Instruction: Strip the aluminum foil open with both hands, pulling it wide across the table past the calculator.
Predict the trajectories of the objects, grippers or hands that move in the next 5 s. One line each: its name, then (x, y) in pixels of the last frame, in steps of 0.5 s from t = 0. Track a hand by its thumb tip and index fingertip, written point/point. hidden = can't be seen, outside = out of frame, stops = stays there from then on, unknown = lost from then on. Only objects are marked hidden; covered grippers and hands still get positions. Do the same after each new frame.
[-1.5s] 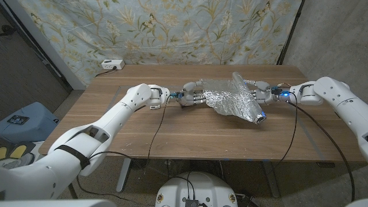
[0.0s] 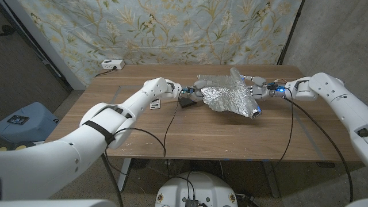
left robot hand: (210, 82)/(217, 89) (210, 84)/(214, 89) (209, 86)/(212, 89) (208, 86)/(210, 88) (205, 86)/(207, 88) (203, 85)/(205, 88) (201, 84)/(203, 86) (198, 82)/(200, 85) (196, 81)/(198, 84) (193, 80)/(195, 82) (192, 79)/(194, 82)

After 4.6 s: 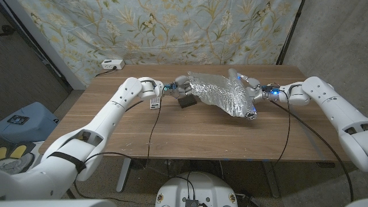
aluminum foil roll with sheet: (225, 94) (224, 93) (224, 92) (223, 92) (222, 91) (221, 89) (221, 89) (220, 88) (219, 88) (219, 86) (219, 85)
left robot hand: (193, 79)/(195, 82) (191, 79)/(194, 82) (191, 78)/(193, 81) (189, 77)/(191, 80) (187, 76)/(190, 78) (186, 75)/(188, 77) (184, 74)/(187, 76) (183, 73)/(185, 76) (182, 71)/(184, 74) (181, 69)/(183, 72) (179, 67)/(182, 69)
right robot hand: (238, 75)/(232, 85) (238, 74)/(232, 85) (239, 73)/(232, 84) (239, 72)/(232, 84) (240, 72)/(233, 83) (242, 70)/(234, 81) (243, 69)/(235, 81) (242, 69)/(235, 81) stops

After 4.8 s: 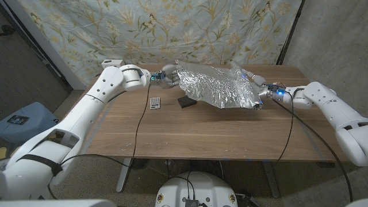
aluminum foil roll with sheet: (219, 85) (219, 84) (218, 84) (217, 84) (217, 84) (216, 84) (217, 84) (216, 85) (214, 86) (212, 86) (210, 86)
left robot hand: (180, 67)/(182, 70) (178, 66)/(181, 68) (176, 65)/(178, 68) (174, 65)/(176, 68) (172, 65)/(174, 68) (170, 65)/(173, 68) (170, 64)/(172, 67) (168, 65)/(170, 68) (164, 67)/(166, 70) (160, 67)/(163, 70) (157, 66)/(159, 69)

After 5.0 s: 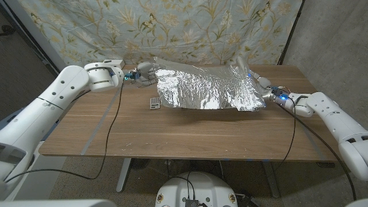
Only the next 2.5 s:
aluminum foil roll with sheet: (210, 86) (208, 87) (206, 89) (204, 90) stops
left robot hand: (157, 66)/(159, 69) (154, 67)/(158, 69) (151, 67)/(156, 69) (148, 67)/(155, 68) (148, 65)/(155, 66) (147, 63)/(156, 64)

